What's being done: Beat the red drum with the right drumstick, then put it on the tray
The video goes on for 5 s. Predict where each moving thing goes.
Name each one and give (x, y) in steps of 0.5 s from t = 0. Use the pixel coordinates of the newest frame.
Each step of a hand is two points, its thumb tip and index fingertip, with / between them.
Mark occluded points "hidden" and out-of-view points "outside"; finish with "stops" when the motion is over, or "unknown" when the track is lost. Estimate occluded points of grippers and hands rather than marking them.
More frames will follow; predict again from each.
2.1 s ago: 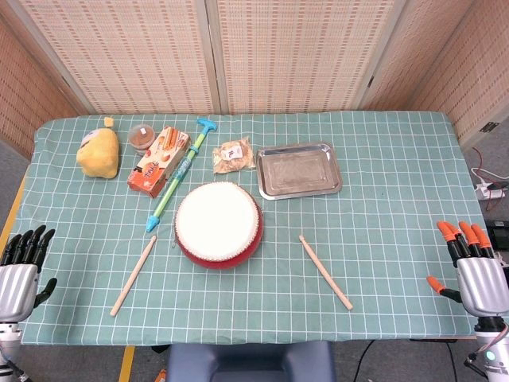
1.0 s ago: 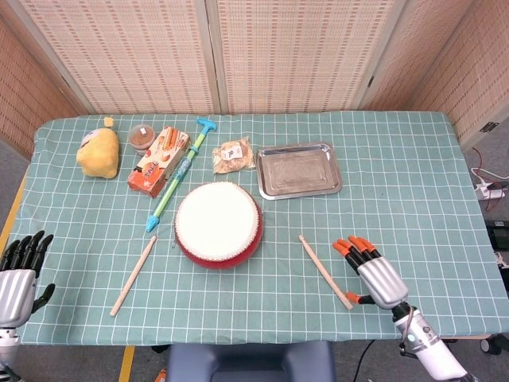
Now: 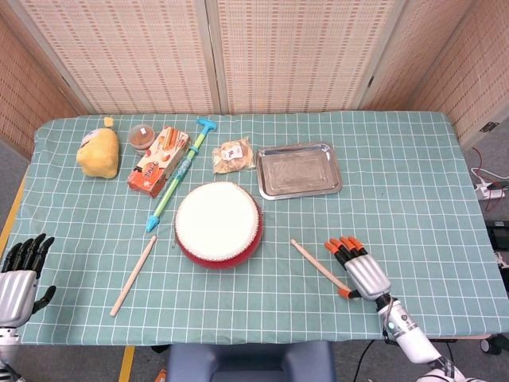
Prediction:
wooden drumstick: (323, 268) (332, 255) (336, 250) (336, 251) (336, 251) (336, 240) (330, 227) (326, 223) (327, 224) (334, 228) (336, 237)
left robot hand: (54, 287)/(53, 238) (56, 286)/(56, 237) (56, 287)/(56, 239) (56, 289)/(55, 240) (55, 290)/(55, 241) (56, 290)/(56, 240) (55, 290)/(56, 241) (56, 291)/(58, 242) (57, 293)/(59, 243) stops
right robot hand: (340, 291)/(326, 244) (346, 270)/(338, 232) (332, 258)/(328, 236) (321, 254)/(319, 241) (318, 253)/(317, 244) (320, 241)/(318, 232) (331, 220)/(331, 208) (328, 215)/(322, 203) (327, 225)/(317, 213) (324, 240)/(316, 228) (319, 253)/(319, 241)

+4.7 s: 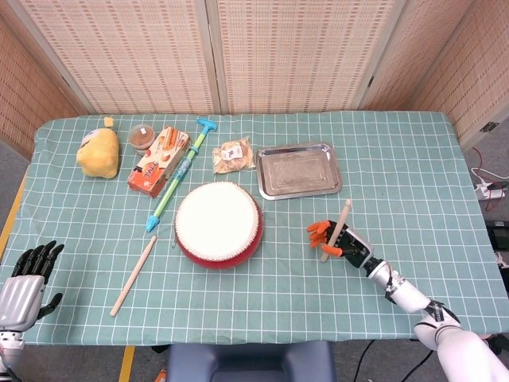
wooden drumstick: (336, 231) (336, 241) (330, 247) (331, 241) (321, 225) (282, 212) (259, 200) (264, 197) (269, 198) stops
right robot hand: (323, 247)/(316, 233) (317, 257)/(321, 246) (309, 263)/(322, 255) (313, 249)/(327, 251) (306, 232)/(318, 235) (275, 217)/(282, 217) (256, 205)/(261, 203) (261, 202)/(267, 199) (266, 203)/(272, 200) stops

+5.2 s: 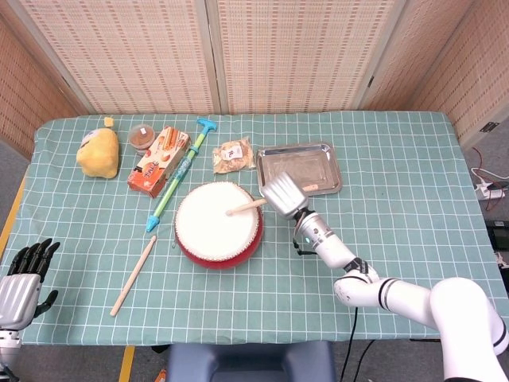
wooden drumstick: (272, 200) (265, 186) (270, 202) (269, 198) (267, 193) (276, 190) (300, 176) (315, 174) (310, 181) (311, 187) (307, 176)
right robot hand: (269, 204)/(274, 201) (263, 191)/(269, 189) (267, 206)/(273, 204) (267, 203)/(273, 200) (265, 198)/(271, 196) (274, 195)/(280, 192) (297, 181)/(303, 178) (312, 179)/(316, 173) (308, 186)/(310, 175) (308, 191)/(309, 177) (308, 196)/(306, 168)

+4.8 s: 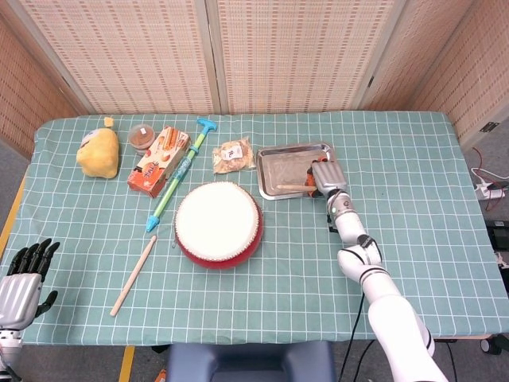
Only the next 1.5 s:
wooden drumstick: (312, 189) (301, 162) (300, 156) (299, 150)
left robot hand: (56, 292)/(59, 243) (55, 291)/(58, 243) (61, 283)/(64, 235) (66, 276)/(68, 228)
right robot hand: (309, 192)/(309, 178) (308, 200)/(303, 155) (334, 202)/(330, 165) (355, 205)/(352, 173)

